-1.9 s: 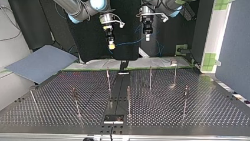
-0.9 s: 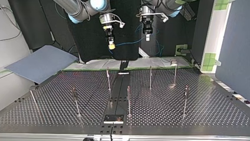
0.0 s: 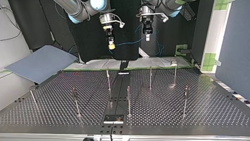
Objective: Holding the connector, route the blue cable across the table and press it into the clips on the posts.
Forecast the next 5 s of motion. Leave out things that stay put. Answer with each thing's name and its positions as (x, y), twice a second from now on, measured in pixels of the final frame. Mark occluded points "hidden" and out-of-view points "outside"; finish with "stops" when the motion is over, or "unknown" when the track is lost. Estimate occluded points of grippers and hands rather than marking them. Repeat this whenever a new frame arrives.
blue cable: (141, 40) (141, 40) (141, 40) (141, 40) (141, 40) (141, 40) (141, 40) (141, 40) (141, 40) (142, 38) (143, 35)
robot's right gripper: (113, 47) (113, 47) (113, 47) (113, 47) (113, 47) (113, 47) (113, 47) (113, 46) (113, 46) (114, 46) (114, 40)

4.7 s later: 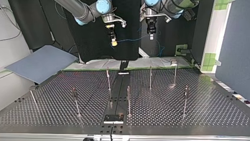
blue cable: (143, 37) (144, 37) (148, 41) (155, 47) (161, 51) (164, 55) (170, 60) (173, 65) (177, 70) (179, 75) (182, 80)
robot's left gripper: (151, 39) (151, 38) (152, 43) (167, 46) (177, 50) (178, 53) (184, 61) (187, 68) (191, 73) (194, 79) (201, 83)
robot's right gripper: (115, 43) (115, 40) (123, 46) (130, 54) (133, 55) (138, 61) (141, 65) (145, 70) (147, 75) (151, 82) (154, 85)

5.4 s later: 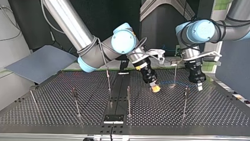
blue cable: (184, 84) (184, 85) (184, 87) (183, 90) (182, 92) (182, 93) (181, 92) (180, 91) stops
robot's left gripper: (200, 90) (203, 95) (205, 100) (205, 102) (206, 103) (207, 99) (201, 88) (197, 81) (187, 76) (179, 82) (174, 89)
robot's right gripper: (156, 86) (155, 87) (153, 88) (148, 91) (147, 92) (144, 93) stops

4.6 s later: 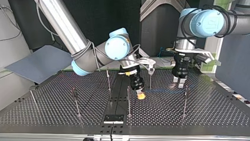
blue cable: (179, 91) (179, 91) (179, 90) (179, 90) (179, 86) (177, 78) (175, 70) (173, 63) (172, 65) (171, 67) (170, 69)
robot's left gripper: (178, 84) (173, 90) (170, 94) (172, 94) (173, 90) (171, 81) (168, 71) (165, 63) (161, 68) (161, 70) (160, 72)
robot's right gripper: (142, 93) (142, 93) (142, 93) (142, 93) (143, 92) (141, 82) (138, 75) (137, 67) (137, 66) (134, 69) (132, 71)

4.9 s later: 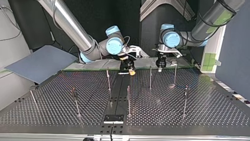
blue cable: (170, 68) (170, 73) (169, 76) (167, 75) (164, 73) (163, 73) stops
robot's left gripper: (160, 71) (162, 79) (164, 82) (166, 79) (164, 72) (160, 64) (153, 60) (146, 62) (140, 66) (139, 71) (136, 77)
robot's right gripper: (133, 71) (130, 73) (126, 75) (124, 77) (122, 77) (122, 77) (122, 77) (122, 77) stops

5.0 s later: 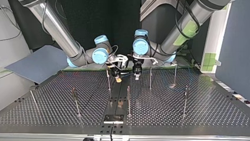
blue cable: (162, 73) (162, 73) (162, 73) (161, 73) (159, 72) (157, 72) (155, 74) (153, 77) (152, 81) (150, 85) (148, 88)
robot's left gripper: (136, 77) (136, 78) (137, 78) (136, 76) (137, 75) (137, 77) (140, 79) (144, 88) (144, 93) (143, 98) (143, 101)
robot's right gripper: (120, 78) (119, 78) (119, 78) (118, 79) (115, 77) (113, 73) (109, 77) (105, 80) (104, 85) (104, 88) (99, 91)

